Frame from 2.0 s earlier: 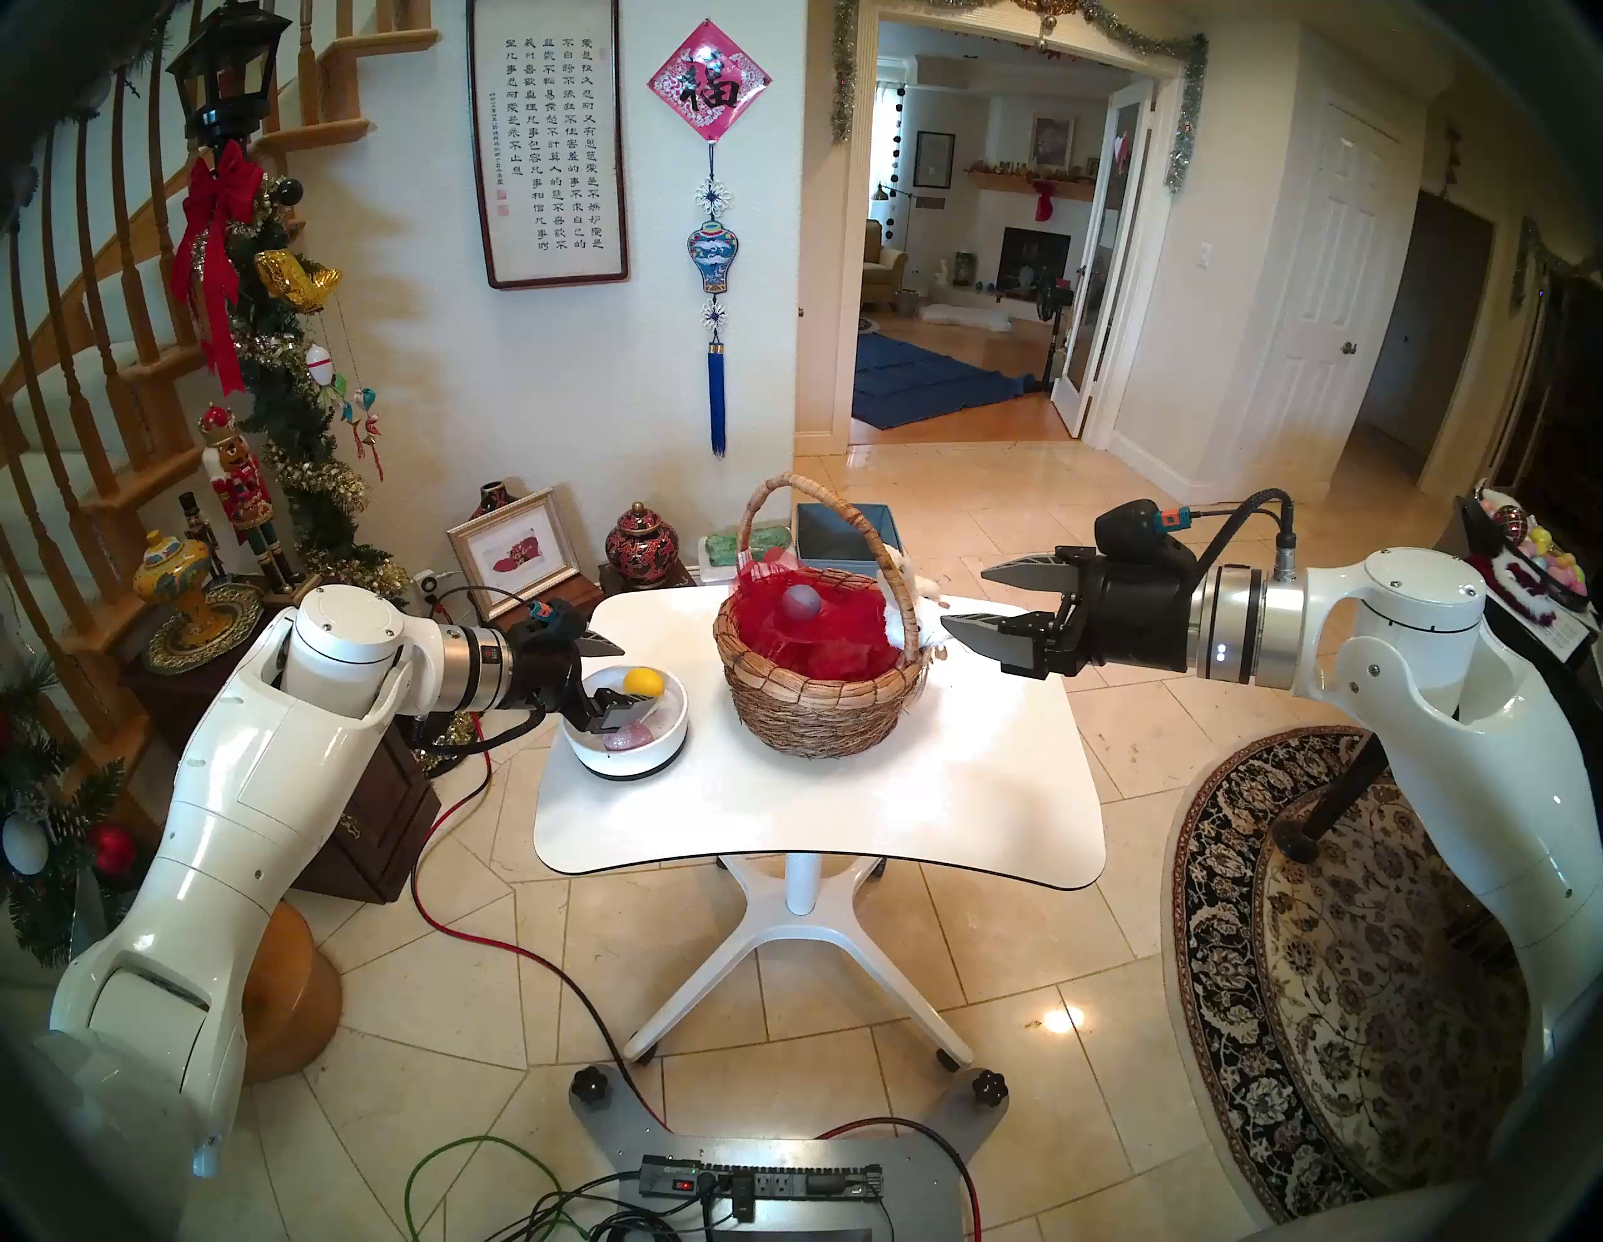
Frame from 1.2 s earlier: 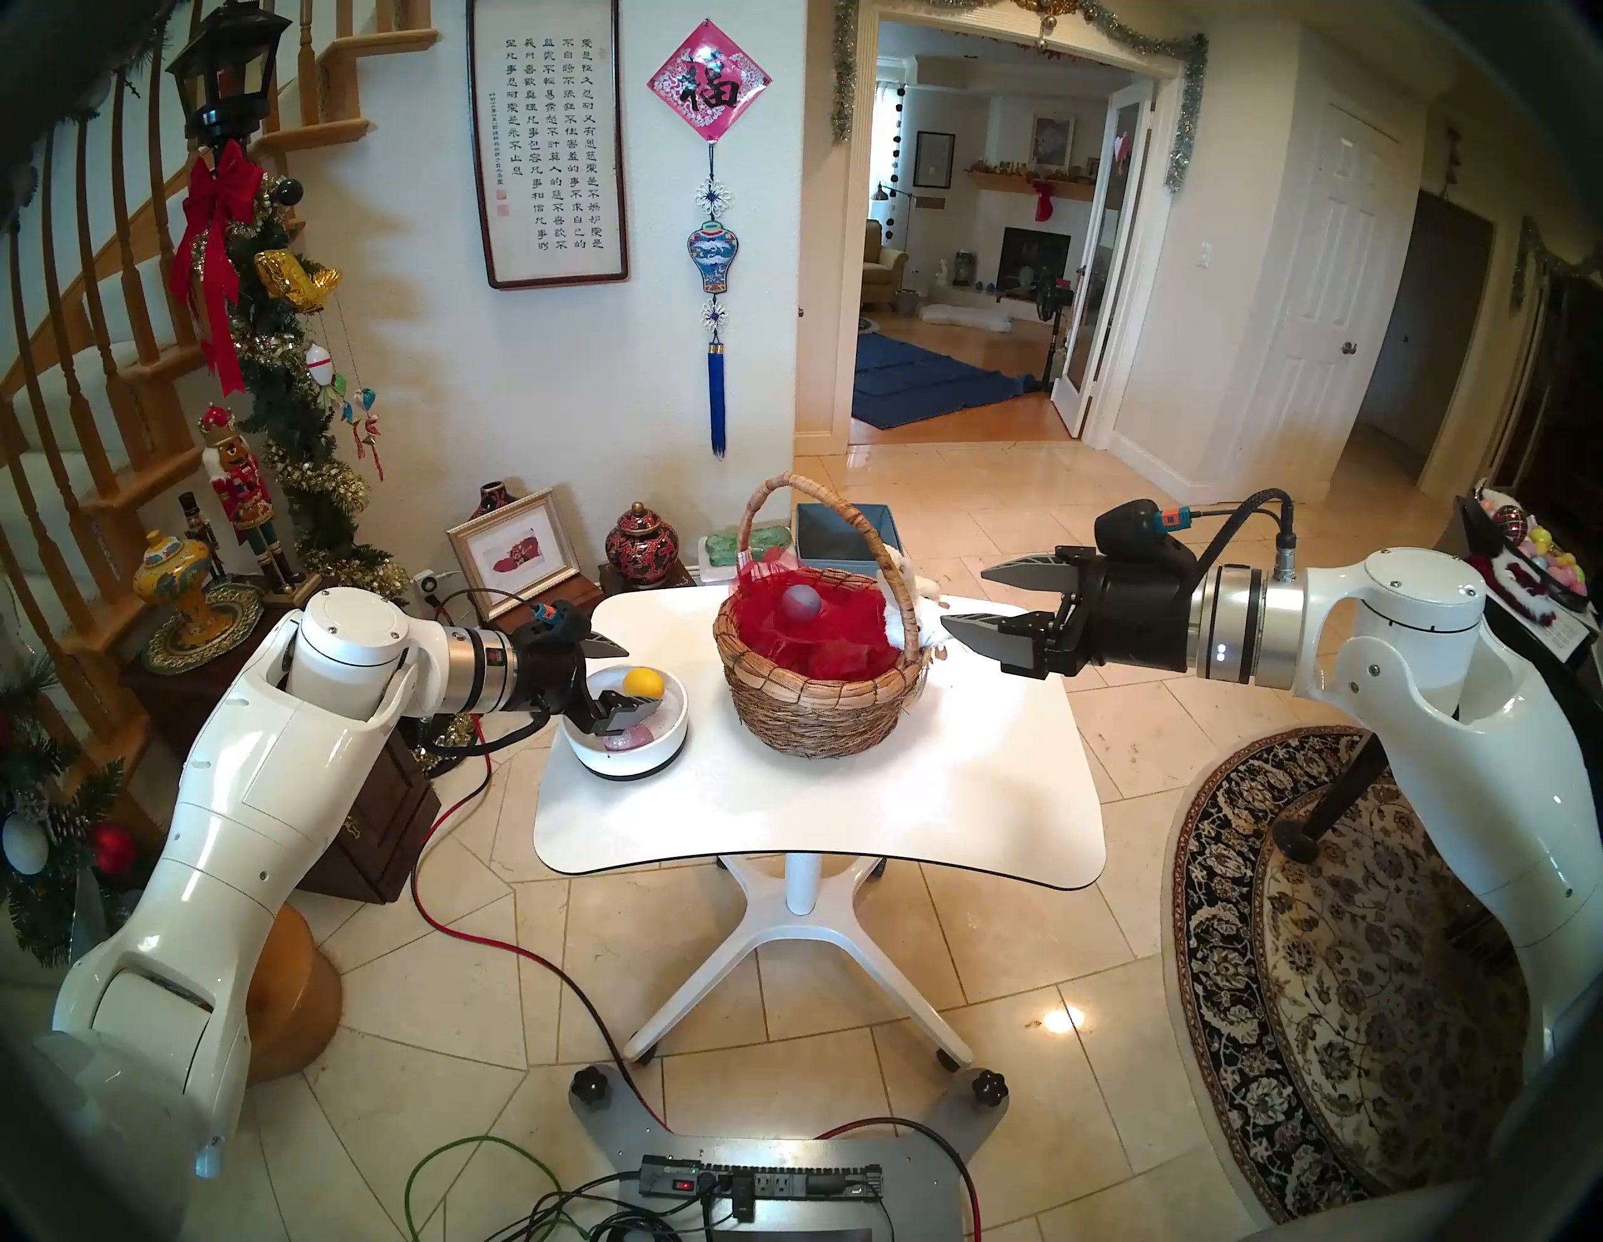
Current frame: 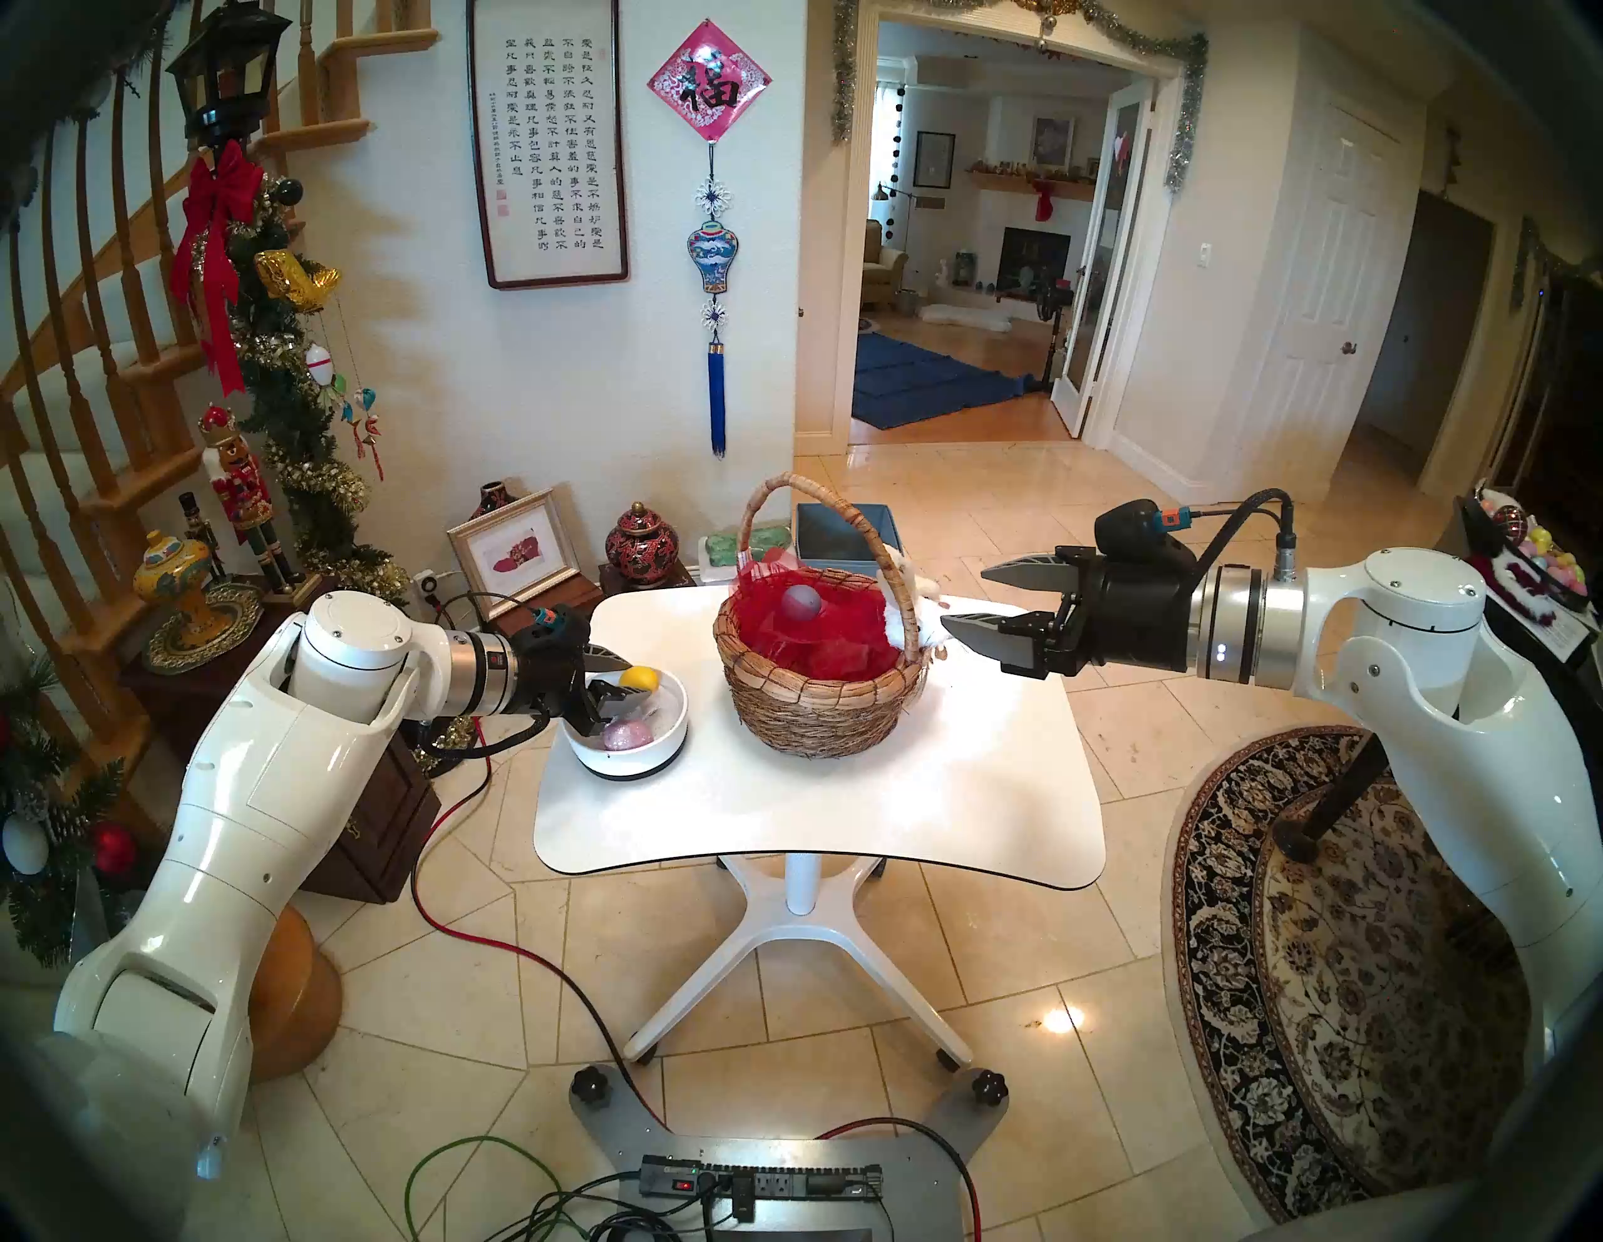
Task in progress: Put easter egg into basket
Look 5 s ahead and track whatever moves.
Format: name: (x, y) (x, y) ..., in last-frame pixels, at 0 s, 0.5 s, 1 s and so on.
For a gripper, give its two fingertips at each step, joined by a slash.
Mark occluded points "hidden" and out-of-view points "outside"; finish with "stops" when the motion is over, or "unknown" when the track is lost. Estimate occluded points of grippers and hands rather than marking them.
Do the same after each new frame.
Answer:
yellow egg: (639, 681) (641, 671) (660, 624) (710, 585) (782, 571) (815, 578) (818, 601) (821, 624) (817, 644) (813, 657) (812, 658)
robot's left gripper: (597, 655)/(628, 703) (605, 662)/(620, 685) (609, 607)/(625, 627) (664, 580)/(682, 599) (741, 557)/(761, 577) (775, 566)/(794, 585) (779, 581)/(797, 600) (779, 606)/(797, 626) (782, 637)/(799, 657) (771, 636)/(796, 665) (759, 611)/(796, 650)

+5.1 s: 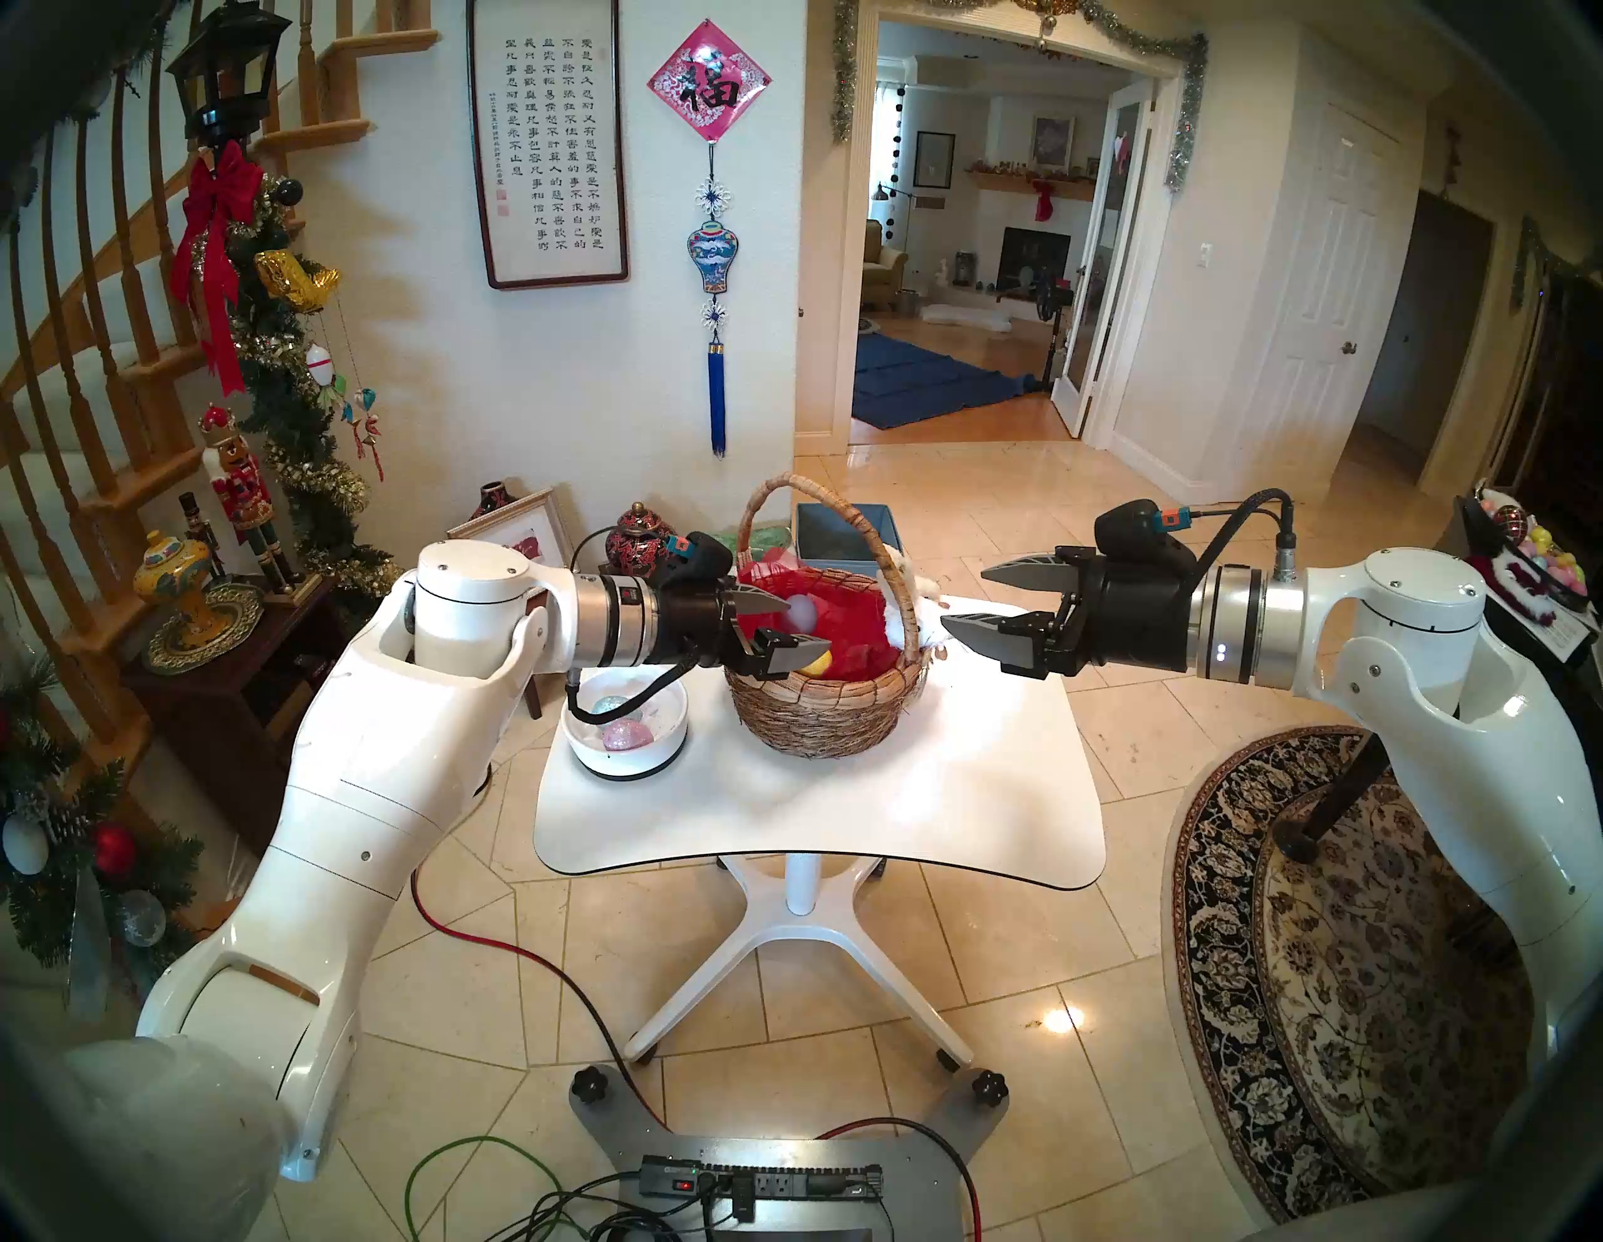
robot's left gripper: (757, 605)/(794, 644) (713, 588)/(750, 626) (659, 616)/(701, 661) (593, 635)/(639, 679) (563, 669)/(610, 712) (548, 684)/(595, 726) (554, 692)/(598, 735) (555, 691)/(597, 737) (559, 710)/(599, 751) (564, 701)/(599, 738) (578, 707)/(610, 740)

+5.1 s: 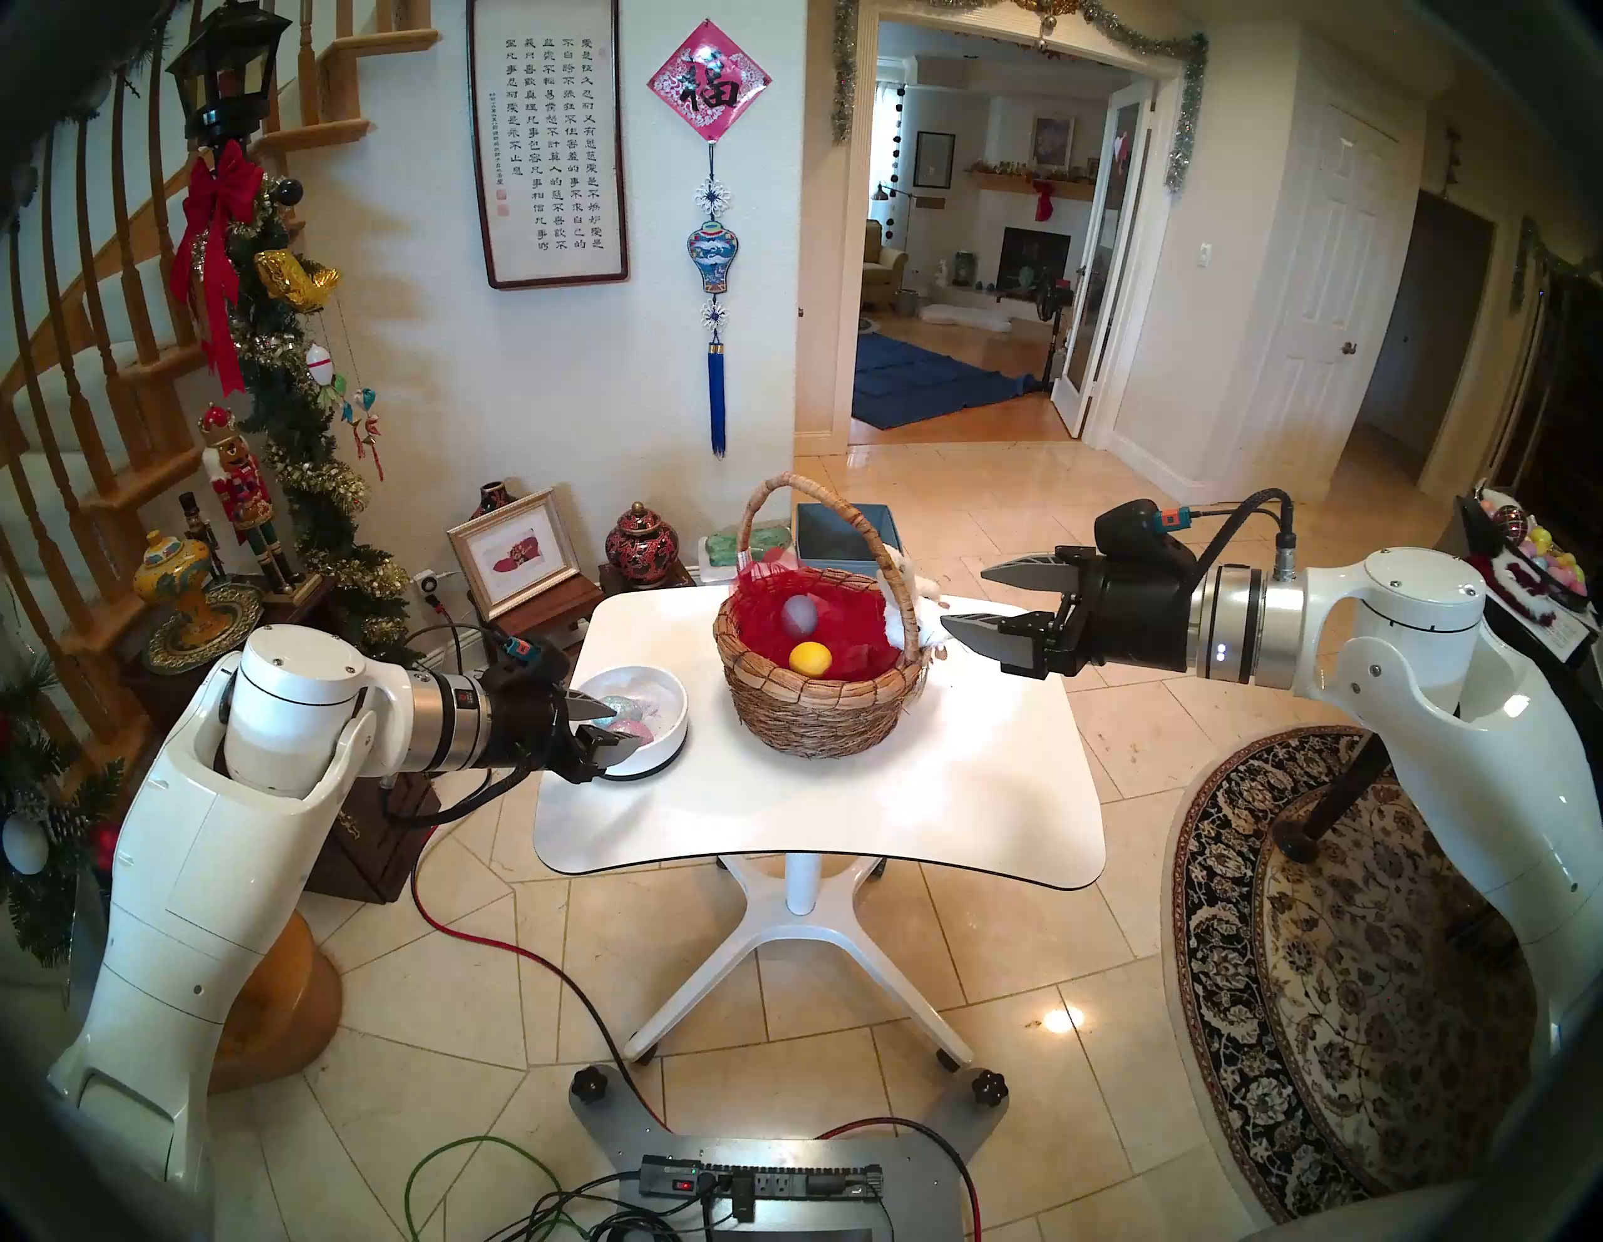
pink egg: (629, 736) (631, 734) (631, 734) (631, 734) (631, 734) (631, 734) (631, 734) (631, 734) (624, 739) (661, 687) (699, 636)
robot's left gripper: (582, 710)/(612, 742) (582, 716)/(611, 743) (582, 705)/(612, 732) (586, 711)/(615, 738) (581, 708)/(611, 736) (586, 714)/(615, 743) (586, 718)/(614, 745) (590, 720)/(613, 743) (593, 715)/(613, 734) (608, 673)/(629, 692) (649, 622)/(672, 640)

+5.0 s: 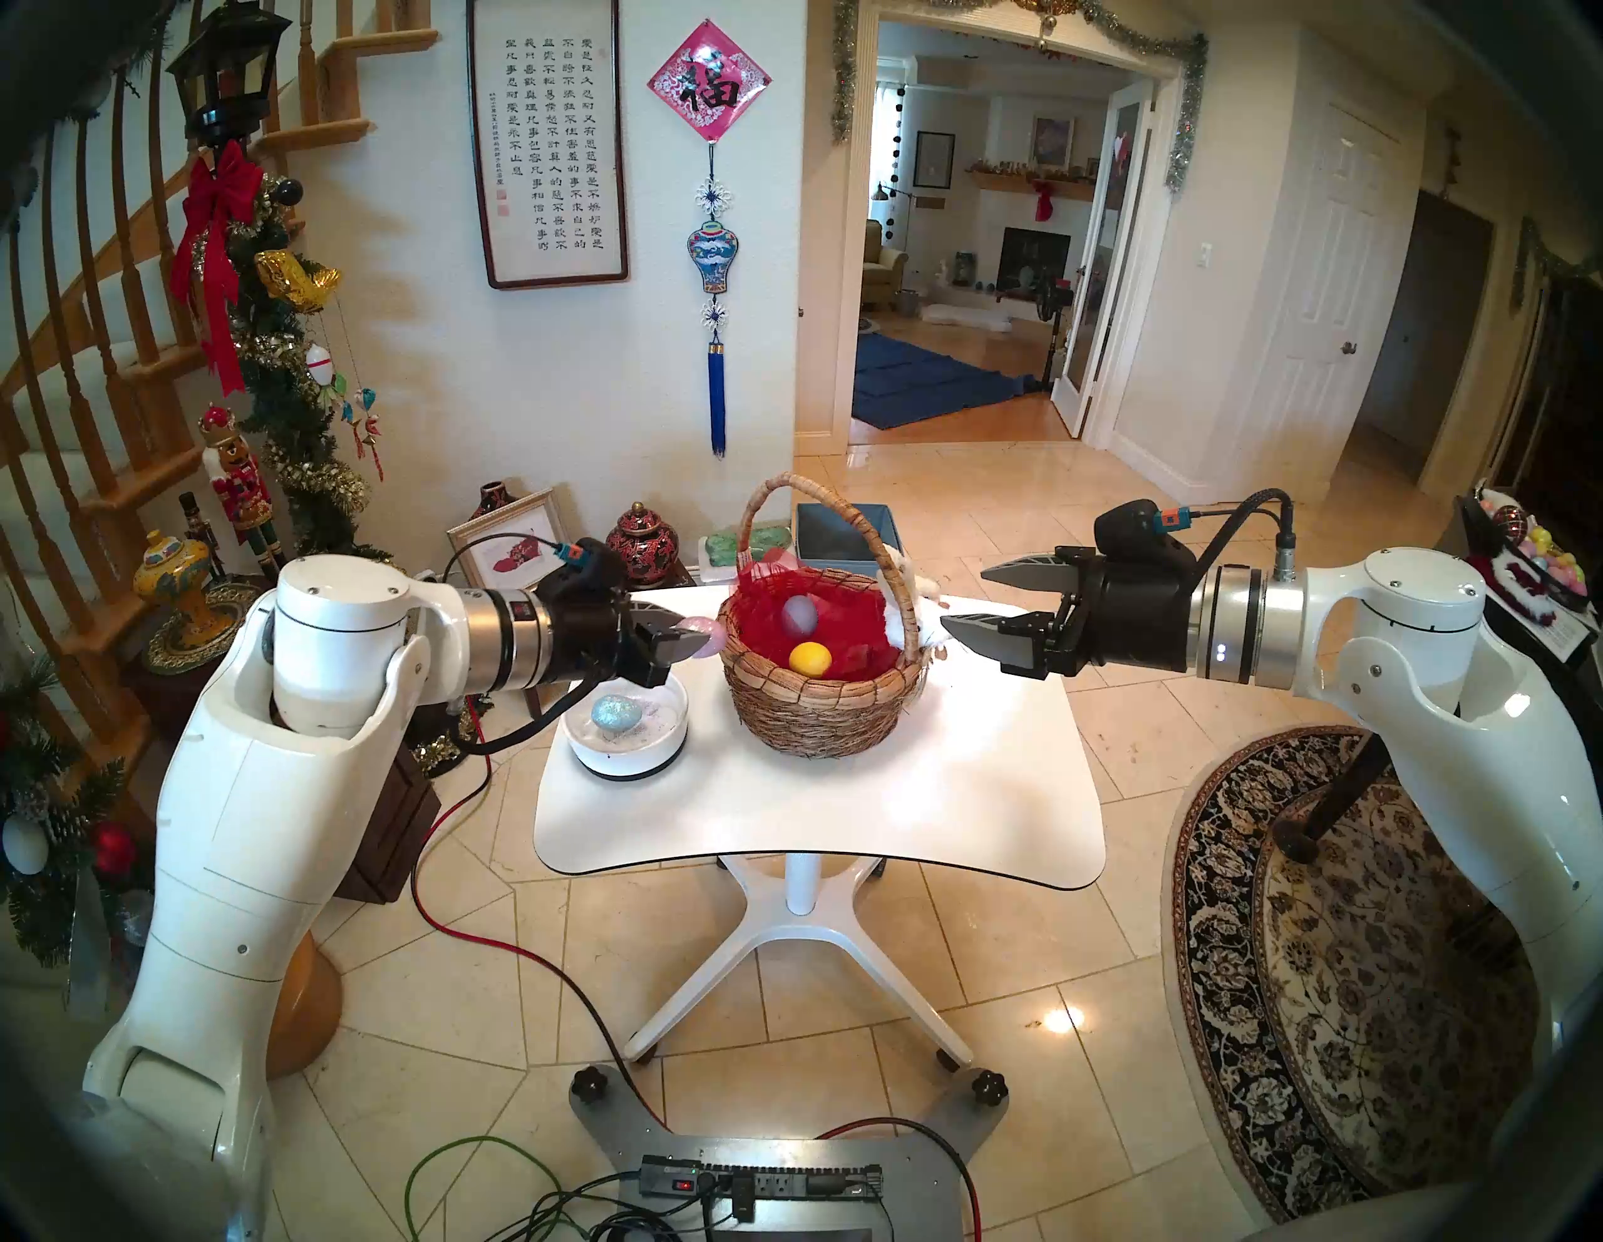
pink egg: (699, 636) (749, 605) (771, 584) (778, 576) (776, 578) (768, 585) stops
robot's left gripper: (649, 622)/(672, 640) (705, 586)/(728, 602) (727, 569)/(750, 583) (745, 558)/(768, 572) (737, 560)/(759, 575) (728, 570)/(749, 586) (716, 572)/(754, 601) (699, 543)/(746, 577) (650, 595)/(697, 632) (583, 643)/(633, 683) (567, 696)/(618, 738)

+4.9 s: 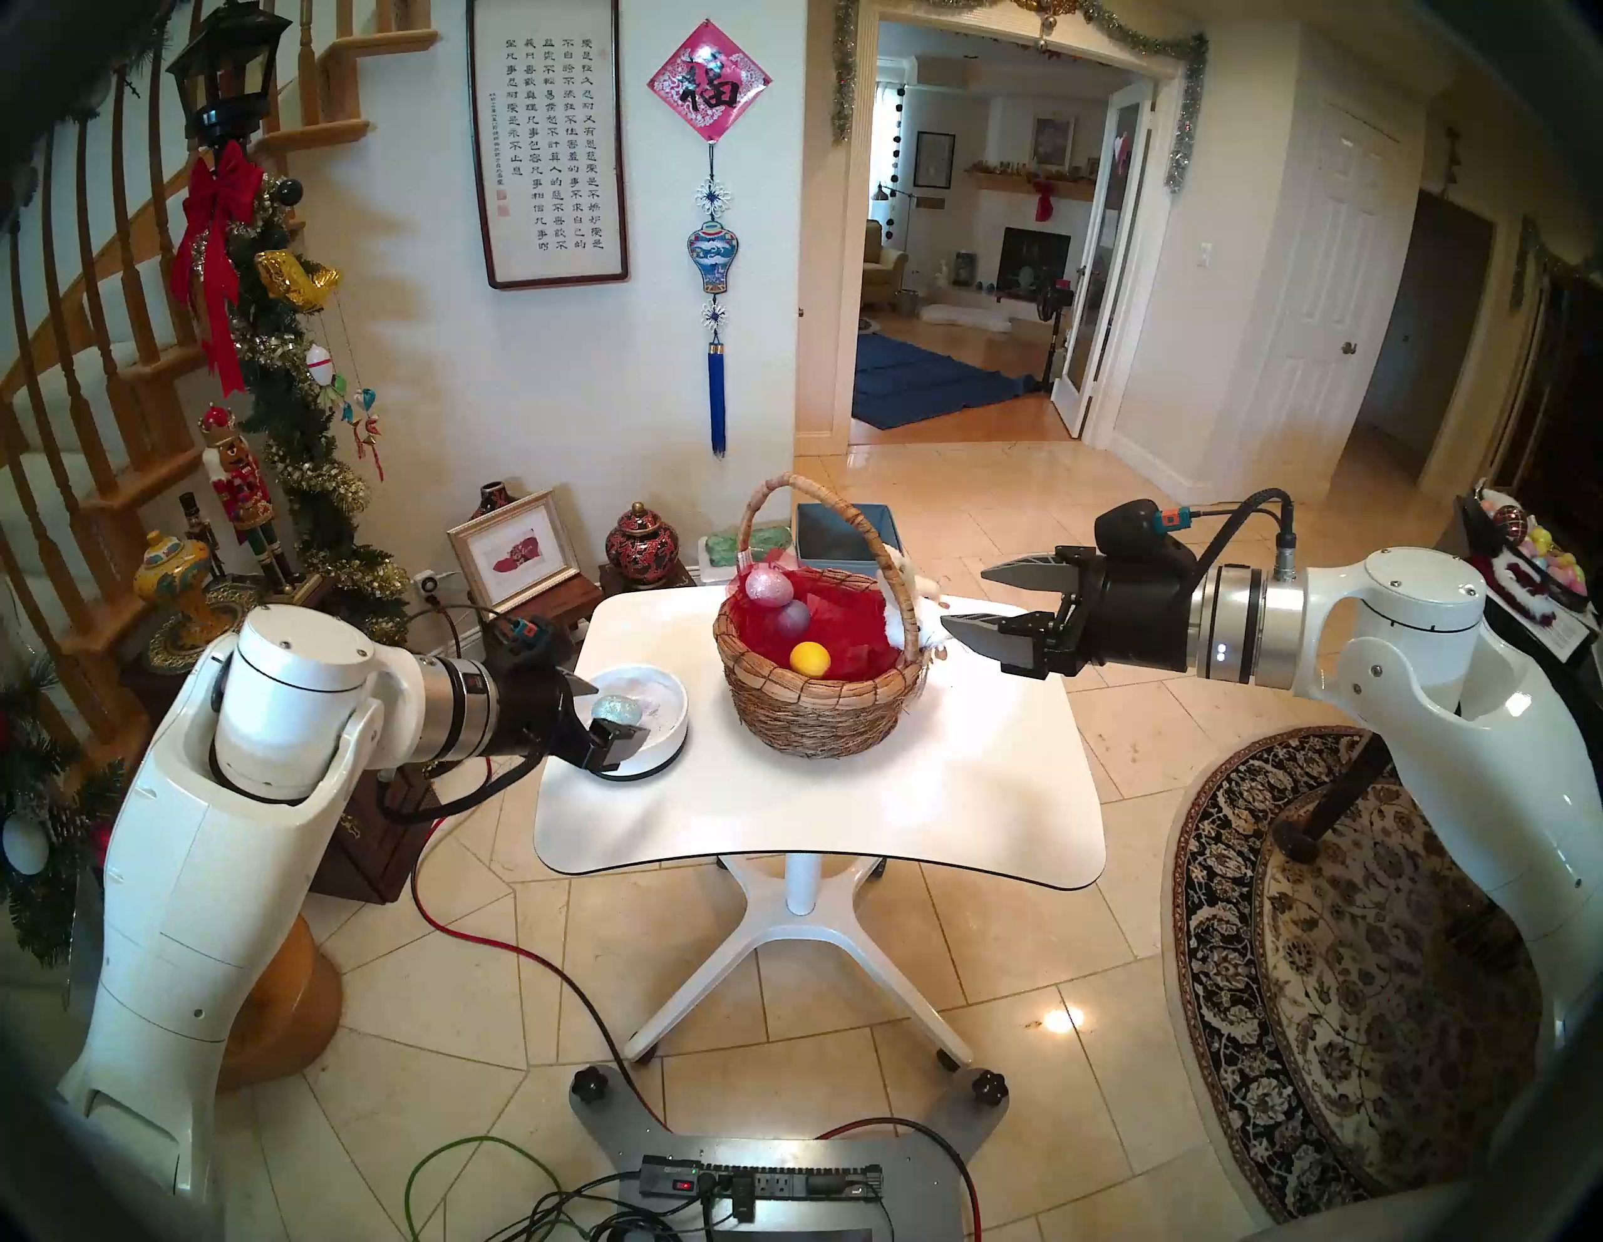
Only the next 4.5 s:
robot's left gripper: (568, 684)/(618, 727) (566, 700)/(616, 739) (566, 697)/(614, 734) (564, 697)/(612, 735) (565, 695)/(613, 733) (575, 707)/(612, 735) (586, 701)/(594, 707) (585, 684)/(595, 692) (577, 699)/(608, 726) (569, 695)/(606, 728)

